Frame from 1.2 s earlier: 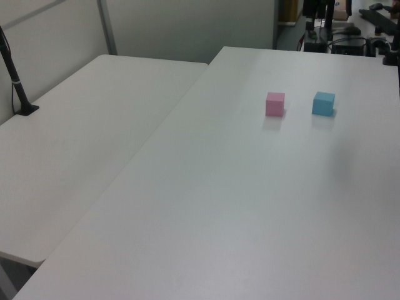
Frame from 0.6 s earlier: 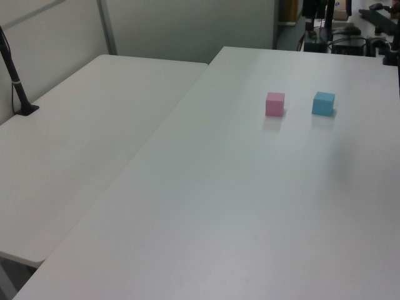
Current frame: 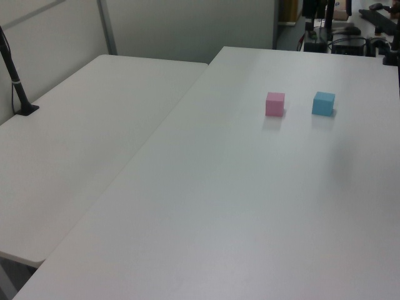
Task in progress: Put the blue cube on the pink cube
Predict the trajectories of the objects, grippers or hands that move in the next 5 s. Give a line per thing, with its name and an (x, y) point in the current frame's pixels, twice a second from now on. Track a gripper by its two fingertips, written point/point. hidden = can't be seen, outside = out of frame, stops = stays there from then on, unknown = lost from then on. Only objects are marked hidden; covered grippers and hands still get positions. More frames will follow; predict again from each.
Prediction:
blue cube: (323, 104) (323, 104) (323, 104) (323, 104) (323, 104) (323, 104) (323, 104) (322, 100) (309, 71) (291, 76) (279, 84)
gripper: (320, 19)/(310, 30) (321, 19)/(311, 30) (335, 19)/(332, 31) (344, 34)/(341, 43) (339, 61)/(338, 69) (331, 80)/(330, 90) (325, 96)/(322, 107) (322, 98)/(320, 105) (309, 67)/(307, 74) (285, 75)/(284, 82) (279, 81)/(278, 88)

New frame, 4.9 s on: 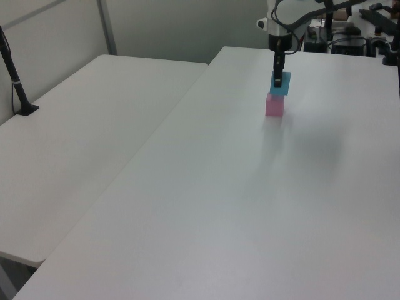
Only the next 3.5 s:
gripper: (279, 80)/(278, 87) (276, 83)/(274, 91) (277, 78)/(273, 89) (288, 41)/(277, 50) (315, 23)/(305, 30) (312, 20)/(306, 32) stops

